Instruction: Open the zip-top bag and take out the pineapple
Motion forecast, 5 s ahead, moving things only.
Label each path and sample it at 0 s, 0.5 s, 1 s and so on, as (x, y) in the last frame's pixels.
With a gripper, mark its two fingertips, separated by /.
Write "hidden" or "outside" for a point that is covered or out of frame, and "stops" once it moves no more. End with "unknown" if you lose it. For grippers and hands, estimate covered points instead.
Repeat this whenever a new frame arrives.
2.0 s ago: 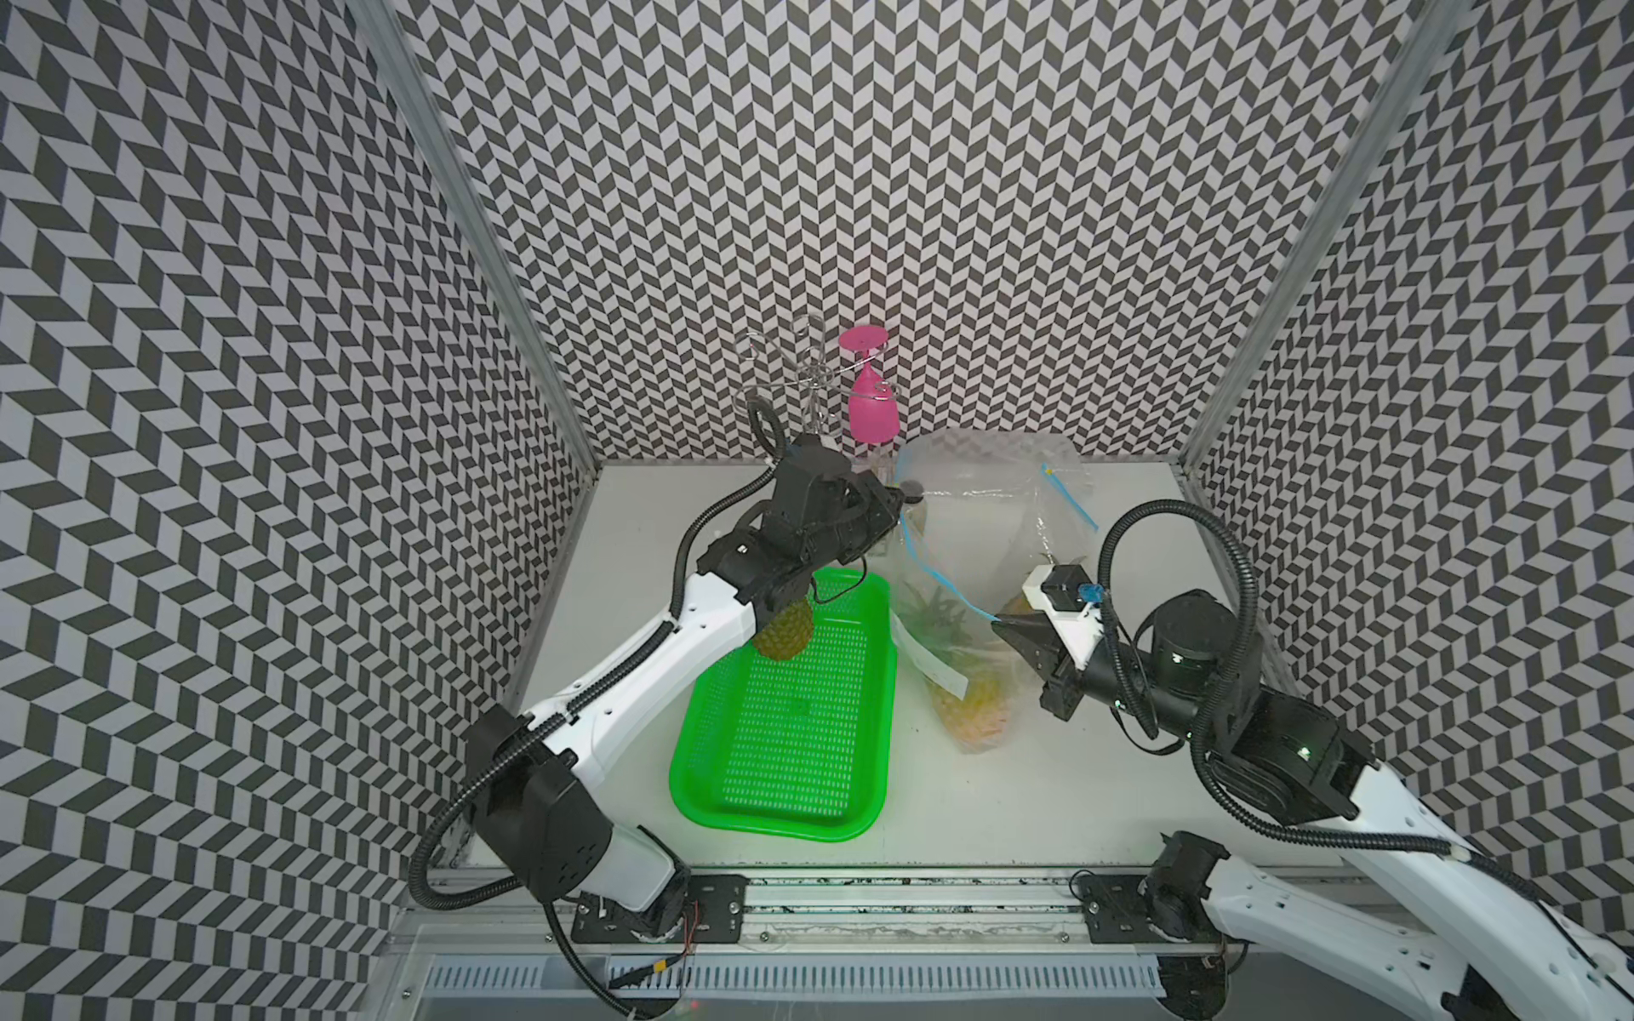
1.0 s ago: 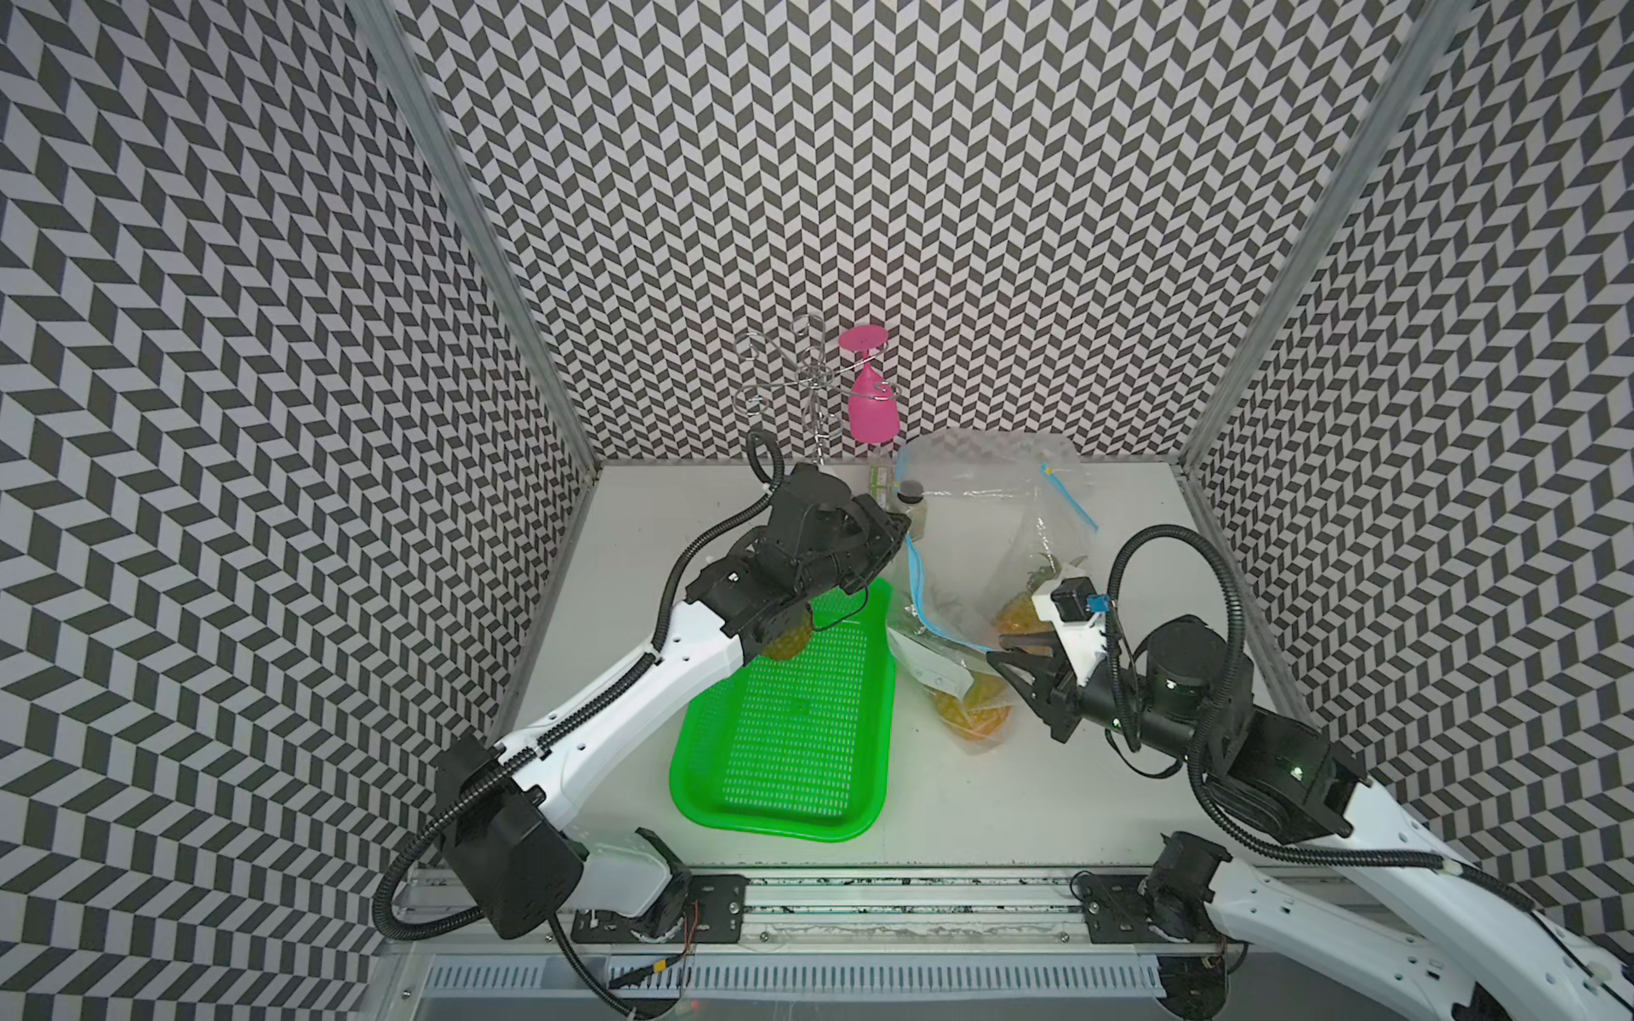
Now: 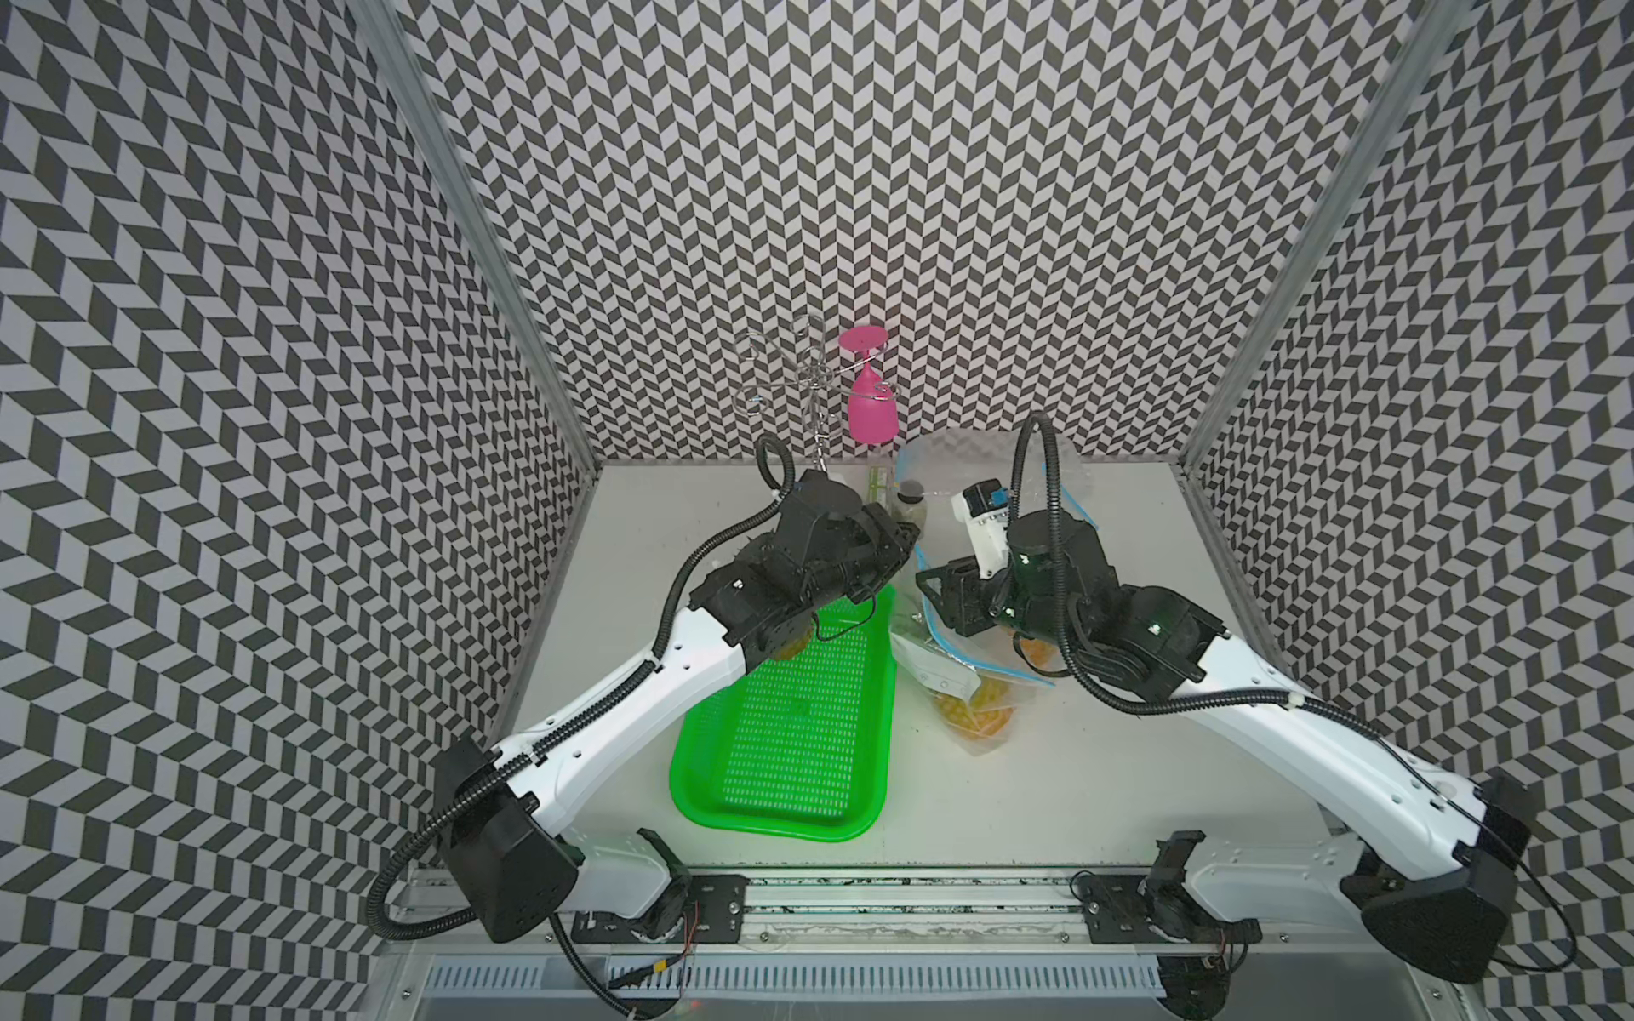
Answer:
clear zip-top bag with blue seal: (970, 648) (970, 648) (979, 642) (989, 636) (1000, 640) (1006, 650) (999, 656) (988, 666) (981, 673) (985, 650) (1000, 574)
pineapple: (968, 684) (968, 684) (971, 678) (974, 673) (979, 675) (984, 680) (985, 682) (983, 684) (981, 684) (985, 648) (1000, 574)
robot's left gripper: (914, 534)/(916, 531) (916, 535)/(918, 532) (929, 541)/(932, 538) (948, 540)/(950, 537) (946, 541)/(949, 539) (960, 548)/(963, 545) (971, 556)/(974, 554) (983, 585)/(987, 583) (975, 603)/(978, 600) (941, 584)/(985, 548) (887, 542)/(929, 486)
robot's right gripper: (919, 576)/(948, 567) (932, 580)/(957, 572) (953, 575)/(977, 569) (1026, 555)/(1058, 549) (1077, 578)/(1112, 574) (1034, 586)/(1051, 584) (1018, 612)/(1035, 613) (971, 649)/(1028, 649) (962, 661)/(1024, 658) (1006, 633)/(1015, 633) (1060, 503)/(1070, 506)

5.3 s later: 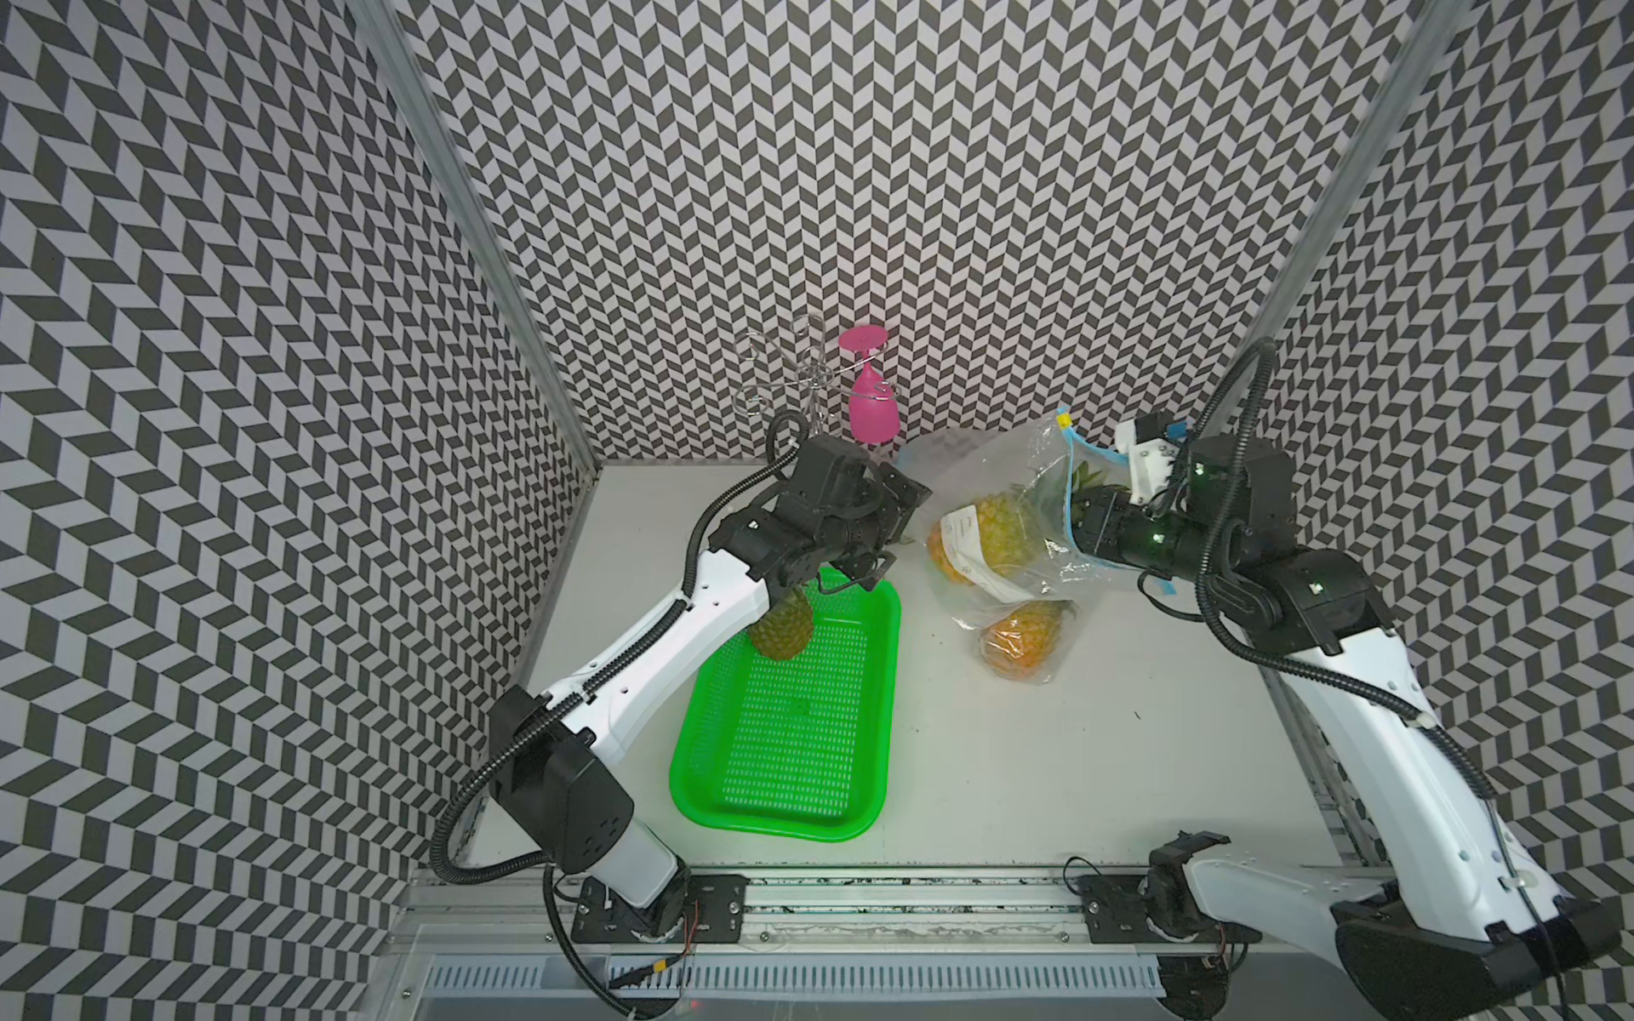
clear zip-top bag with blue seal: (1009, 526) (1006, 507) (1006, 483) (1015, 450) (1012, 454) (1002, 490) (992, 519) (972, 537) (962, 554) (965, 575) (953, 598)
pineapple: (1009, 528) (1018, 508) (1078, 465) (1139, 424) (1086, 489) (950, 614) (843, 677) (832, 667) (833, 657) stops
robot's left gripper: (896, 554)/(929, 493) (928, 516)/(929, 513) (882, 500)/(883, 499) (915, 435)/(915, 434) (926, 430)/(926, 430) (957, 388)/(957, 387) (960, 404)/(960, 404) (945, 427)/(946, 426) (943, 437)/(943, 436) (950, 467)/(951, 466) (947, 505)/(976, 483)
robot's right gripper: (1048, 505)/(1057, 508) (1046, 505)/(1054, 508) (1146, 437)/(1154, 441) (1205, 422)/(1213, 426) (1157, 440)/(1161, 439) (967, 633)/(975, 627) (852, 650)/(861, 640) (834, 672)/(842, 660) (815, 683)/(856, 626) (985, 615)/(1042, 566) (1071, 471)/(1122, 485)

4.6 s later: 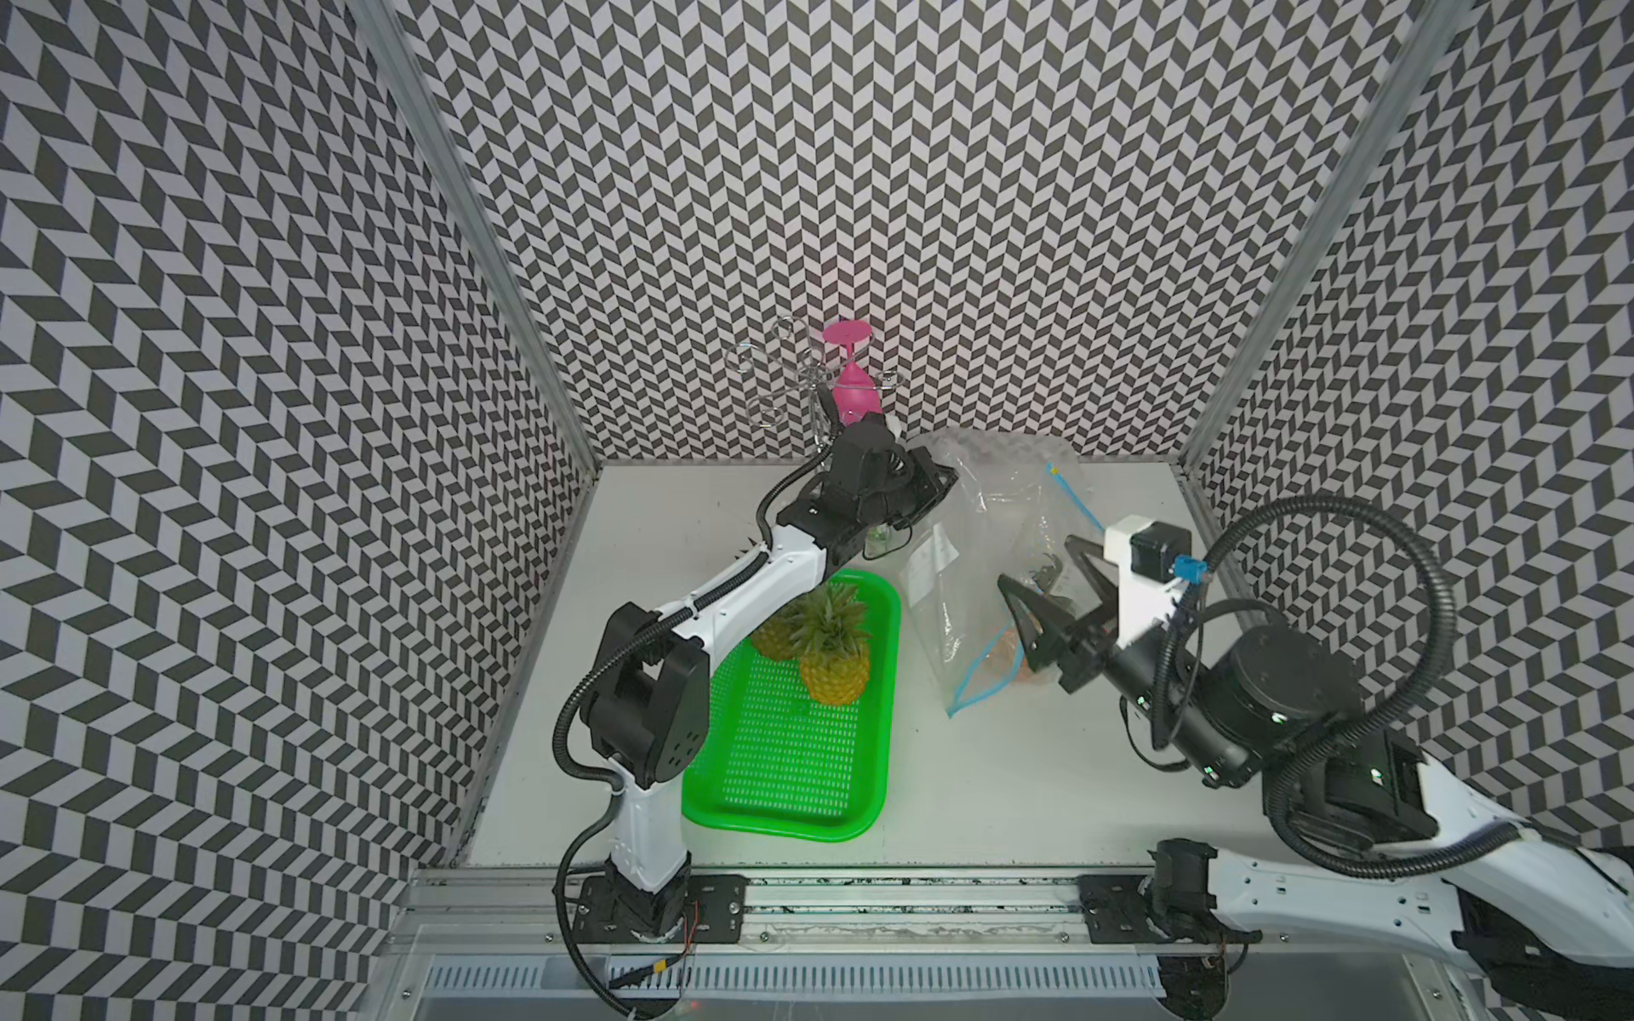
clear zip-top bag with blue seal: (965, 582) (950, 602) (934, 623) (934, 626) (938, 616) (934, 630) stops
clear zip-top bag with blue seal: (1042, 582) (1042, 582) (1037, 590) (1033, 582) (1031, 509) (978, 607) (978, 613) (980, 623) stops
pineapple: (1029, 623) (1029, 623) (1029, 623) (1027, 616) (1026, 548) (985, 625) (991, 628) stops
robot's left gripper: (956, 474)/(957, 473) (943, 509)/(979, 483) (935, 521)/(972, 505) (907, 533)/(942, 523) (922, 501)/(957, 477) (953, 498)/(994, 470) (902, 541)/(944, 506) (955, 570)/(957, 568) (958, 571)/(959, 570) (958, 570)/(959, 569) (973, 584)/(1000, 557)
robot's right gripper: (1000, 575)/(1059, 542) (1067, 478)/(1115, 494) (1027, 487)/(1069, 497) (1037, 482)/(1039, 482) (1050, 477)/(1051, 476) (1004, 567)/(1005, 566) (1007, 579)/(1007, 578) (1002, 588)/(1003, 587) (1001, 621)/(1008, 611) (1009, 616)/(1010, 614) (1012, 600)/(1013, 599)

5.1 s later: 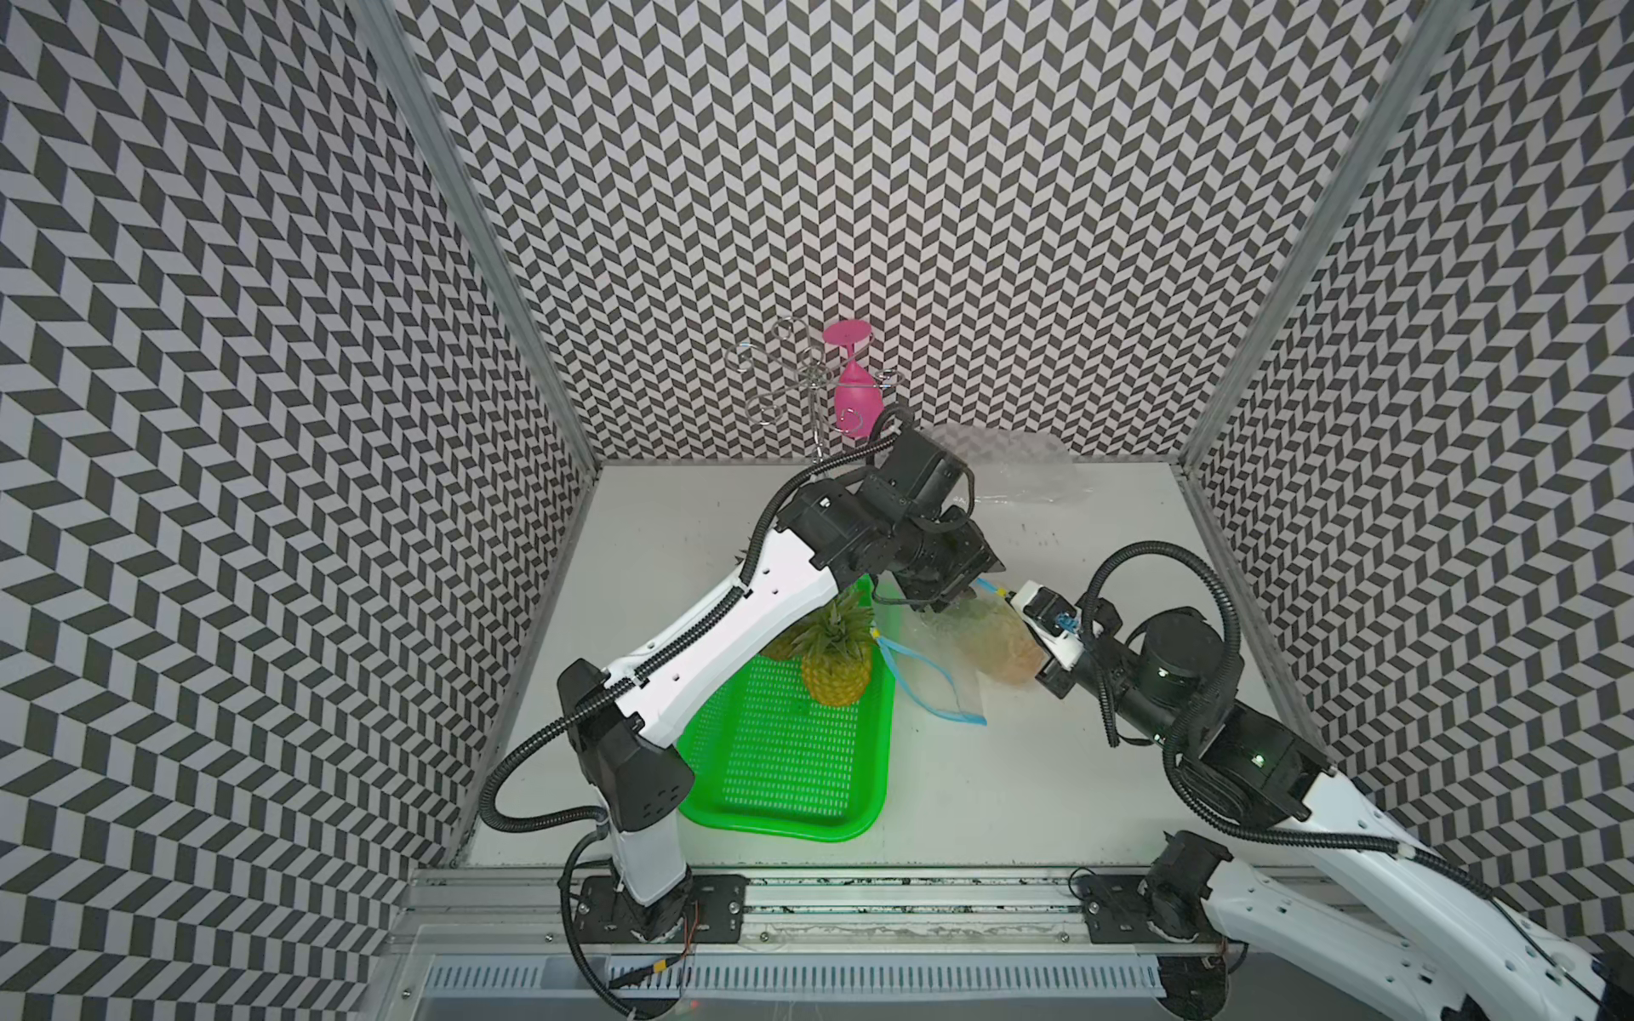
robot's left gripper: (979, 593)/(1005, 569) (997, 599)/(1007, 590) (999, 597)/(1002, 594) (992, 601)/(995, 599) (952, 570)/(955, 567) (949, 551)/(952, 548) (956, 550)/(959, 548) stops
robot's right gripper: (1008, 598)/(1009, 597) (999, 600)/(1000, 598) (995, 604)/(996, 602) (1006, 624)/(1007, 623) (1016, 626)/(1017, 625) (990, 631)/(1018, 596) (979, 602)/(1000, 574) (987, 582)/(1019, 543) (987, 576)/(997, 558) (990, 573)/(991, 572) (1016, 596)/(1017, 595)

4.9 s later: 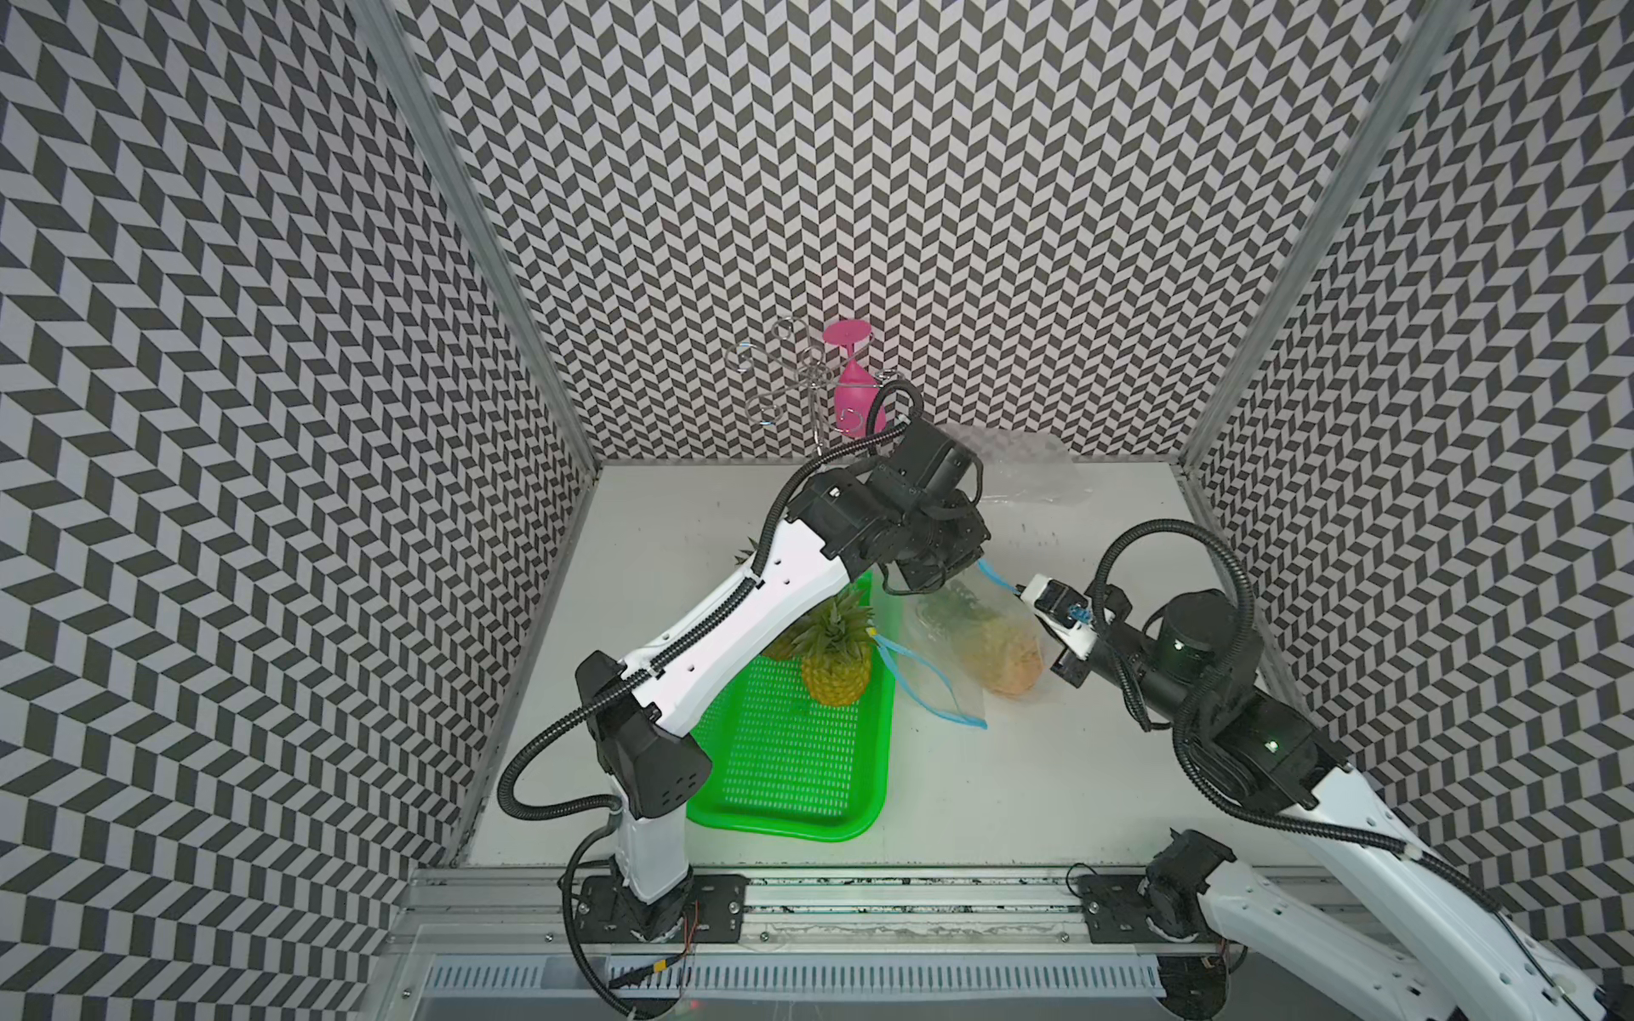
robot's left gripper: (973, 552)/(976, 550) (945, 530)/(948, 528) (961, 530)/(964, 528) (981, 532)/(984, 530) (990, 540)/(993, 538) (994, 543)/(997, 541) (1000, 553)/(1003, 551) (987, 546)/(990, 544) (966, 517)/(969, 515) (951, 482)/(954, 480) (955, 481)/(957, 479)
robot's right gripper: (1014, 593)/(1015, 591) (1007, 614)/(1030, 581) (1006, 580)/(1027, 552) (992, 601)/(1017, 567) (1005, 581)/(1017, 570) (1021, 578)/(1022, 577) (1013, 595)/(1014, 593) (1010, 610)/(1011, 609) (1010, 614)/(1011, 612) (1016, 618)/(1016, 617) (1023, 619)/(1024, 618)

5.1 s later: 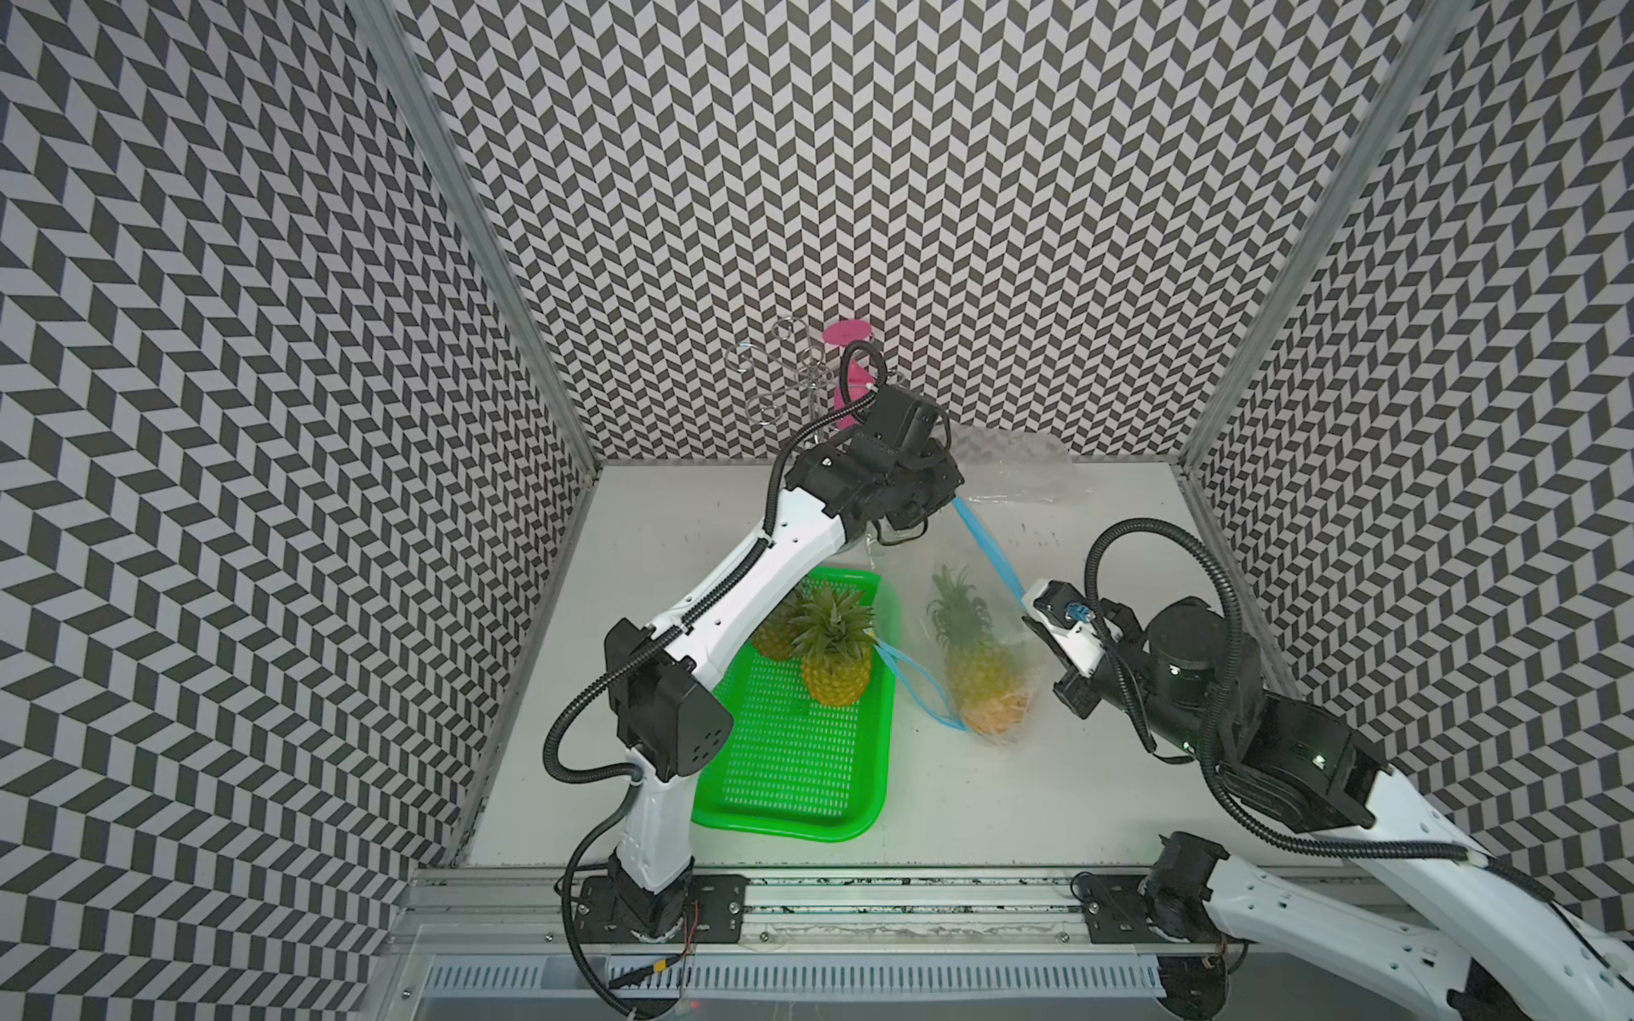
clear zip-top bag with blue seal: (973, 623) (983, 625) (1001, 636) (1018, 640) (1017, 643) (1016, 647) (1025, 654) (1031, 660) (1028, 659) (1026, 652) (1043, 645)
pineapple: (980, 664) (980, 666) (987, 670) (992, 675) (989, 668) (986, 668) (996, 673) (1009, 675) (1014, 672) (1014, 665) (1026, 649)
robot's left gripper: (948, 486)/(951, 484) (943, 504)/(945, 502) (971, 520)/(974, 518) (994, 526)/(997, 524) (1045, 542)/(1048, 540) (1053, 565)/(1056, 562) (1070, 578)/(1072, 575) (1079, 588)/(1082, 585) (1086, 595)/(1089, 592) (1072, 588)/(1091, 569) (959, 573)/(996, 532)
robot's right gripper: (1023, 619)/(1024, 618) (1028, 603)/(1031, 601) (1031, 589)/(1032, 588) (1034, 568)/(1035, 568) (1012, 628)/(1039, 620) (1004, 617)/(1017, 616) (997, 637)/(1009, 643) (1017, 620)/(1042, 634) (1004, 608)/(1031, 619) (1012, 611)/(1013, 612) (1034, 609)/(1035, 609)

